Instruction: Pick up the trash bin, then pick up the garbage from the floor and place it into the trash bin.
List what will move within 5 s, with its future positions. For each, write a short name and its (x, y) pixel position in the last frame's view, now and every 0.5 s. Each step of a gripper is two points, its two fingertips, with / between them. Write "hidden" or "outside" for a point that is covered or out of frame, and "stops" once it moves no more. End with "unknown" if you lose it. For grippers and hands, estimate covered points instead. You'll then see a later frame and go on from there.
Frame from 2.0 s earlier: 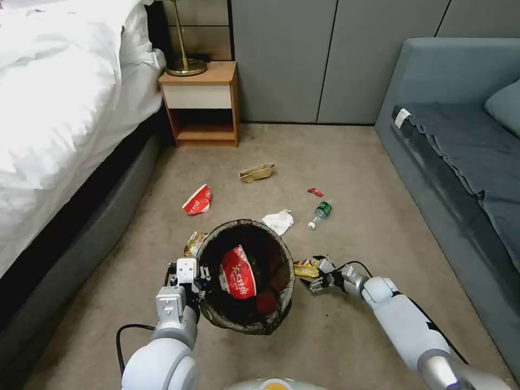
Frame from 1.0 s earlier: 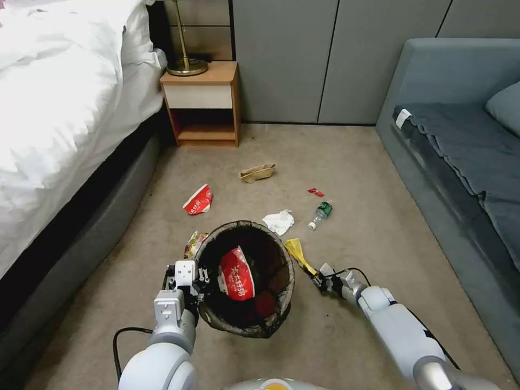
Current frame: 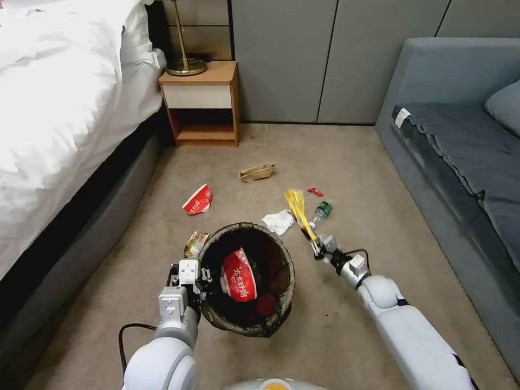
yellow snack wrapper: (300, 211) (274, 233) (253, 252) (252, 258) (246, 276) (245, 294) (245, 298) (243, 298) (241, 294) stops
robot's right gripper: (301, 226)/(301, 226) (269, 240)/(269, 240) (262, 280)/(262, 280) (262, 282)/(262, 282) (264, 271)/(254, 290) (270, 266)/(251, 304) (274, 256)/(253, 294) (313, 200)/(271, 222) (363, 238)/(320, 242) (373, 242)/(329, 245) (376, 235)/(334, 239)

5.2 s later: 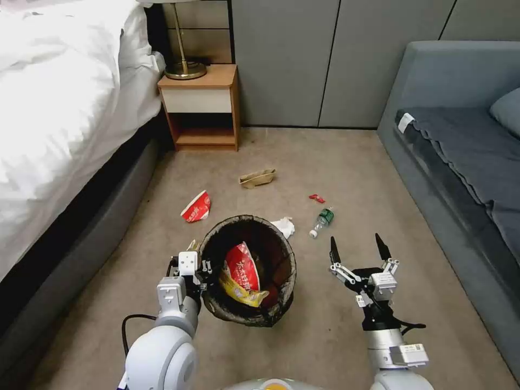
plastic bottle with green label: (323, 222) (327, 241) (331, 261) (334, 273) (334, 273) (334, 273) (334, 273) (335, 271) (334, 255) (322, 229) (277, 219)
crumpled white tissue: (279, 229) (281, 250) (283, 270) (284, 283) stops
small red wrapper: (317, 198) (321, 214) (324, 229) (327, 238) (327, 238) (327, 238) (327, 238) (327, 238) (327, 238) (327, 238) hidden
robot's right gripper: (375, 235)/(333, 239) (376, 236)/(334, 239) (376, 230)/(333, 234) (370, 214)/(329, 216) (361, 229)/(326, 227) (350, 263)/(320, 260) (348, 269)/(320, 266) (345, 272)/(326, 270) (338, 271)/(331, 270) (326, 217)/(319, 217) (269, 231)/(263, 237)

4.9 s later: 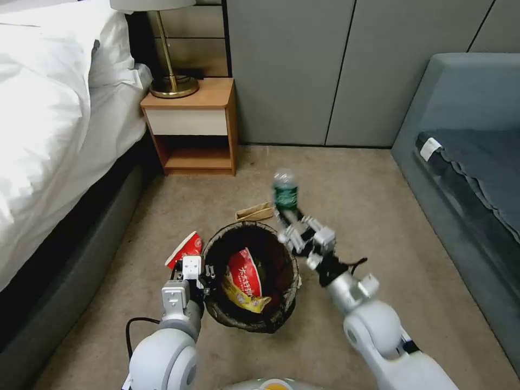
black trash bin: (249, 276) (251, 275) (254, 277) (256, 278) (253, 276) (248, 272) (243, 269) (232, 265) (229, 263) (233, 263) (235, 265)
yellow snack wrapper: (245, 298) (245, 297) (247, 299) (250, 301) (250, 301) (247, 298) (242, 295) (233, 292) (231, 290) (235, 290) (237, 291)
plastic bottle with green label: (286, 201) (257, 264) (249, 278) (242, 278) (238, 275) (235, 272) (230, 269) (221, 265) (219, 263) (223, 263) (225, 265)
robot's left gripper: (207, 255)/(208, 255) (209, 254)/(209, 254) (210, 255)/(211, 255) (215, 259)/(215, 259) (212, 257)/(212, 257) (206, 254)/(207, 254) (202, 252)/(202, 252) (187, 250)/(188, 250) (184, 249)/(184, 249) (190, 249)/(190, 249) (193, 249)/(193, 249)
robot's right gripper: (282, 209)/(274, 214) (257, 278)/(251, 287) (259, 272)/(247, 286) (266, 261)/(240, 292) (274, 226)/(239, 260) (351, 227)/(305, 232) (344, 230)/(300, 235) (337, 186)/(301, 189) (309, 228)/(281, 229) (303, 265)/(277, 271) (307, 284)/(281, 291)

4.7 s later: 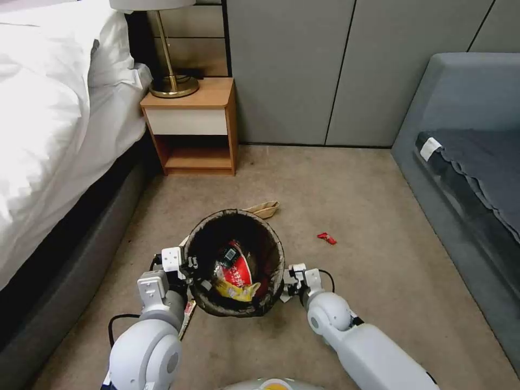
black trash bin: (234, 263) (236, 266) (238, 267) (239, 267) (241, 267) (243, 271) (244, 272) (244, 272) (244, 271) (247, 273) (248, 274)
yellow snack wrapper: (236, 290) (238, 292) (240, 294) (241, 294) (242, 294) (244, 298) (245, 300) stops
plastic bottle with green label: (224, 263) (225, 266) (227, 266) (228, 266) (229, 267) (231, 270) (232, 271) stops
crumpled white tissue: (284, 283) (284, 283) (284, 283) (287, 280) (293, 274) (289, 220) (277, 201) (263, 225) (250, 250) (248, 263) (251, 274)
robot's left gripper: (191, 248)/(191, 248) (193, 251)/(194, 251) (195, 252)/(195, 252) (196, 251)/(196, 251) (198, 251)/(198, 251) (199, 254)/(199, 254) (200, 255)/(200, 254) (201, 253)/(201, 253) (200, 253)/(200, 253) (204, 255)/(204, 255) (205, 255)/(205, 255)
robot's right gripper: (306, 276)/(279, 283) (305, 281)/(279, 287) (306, 278)/(283, 283) (300, 279)/(291, 281) (298, 277)/(298, 277) (298, 217)/(298, 217) (256, 203)/(255, 203) (246, 269)/(246, 269) (255, 257)/(255, 258) (260, 254)/(247, 266) (277, 255)/(251, 280)

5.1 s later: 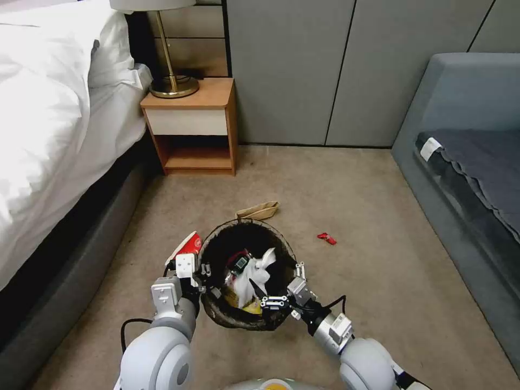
small red wrapper: (327, 238) (327, 238) (327, 238) (327, 238) (327, 238) (327, 239) (331, 259) (334, 270) stops
robot's right gripper: (279, 254)/(251, 281) (290, 267)/(260, 285) (316, 210)/(275, 231) (386, 217)/(337, 223) (401, 226)/(353, 227) (401, 225)/(353, 226) (401, 223)/(353, 223) (396, 218)/(349, 220) (365, 215)/(327, 225) (352, 249)/(325, 262) (360, 251)/(335, 265)

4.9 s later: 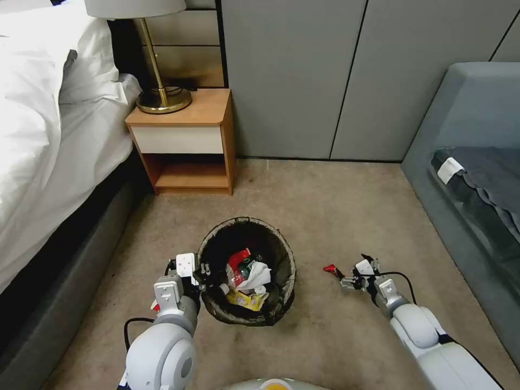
small red wrapper: (334, 271) (334, 271) (334, 271) (334, 271) (334, 270) (333, 269) (336, 268) (317, 236) (293, 240) (270, 255) (246, 271)
robot's right gripper: (361, 255)/(337, 269) (353, 251)/(330, 264) (351, 263)/(329, 277) (352, 265)/(330, 277) (346, 267)/(328, 276) (340, 273)/(336, 276) (341, 274)/(341, 274) (324, 242)/(324, 242) (271, 239)/(270, 239) (247, 289)/(246, 289) (246, 270)/(237, 281)

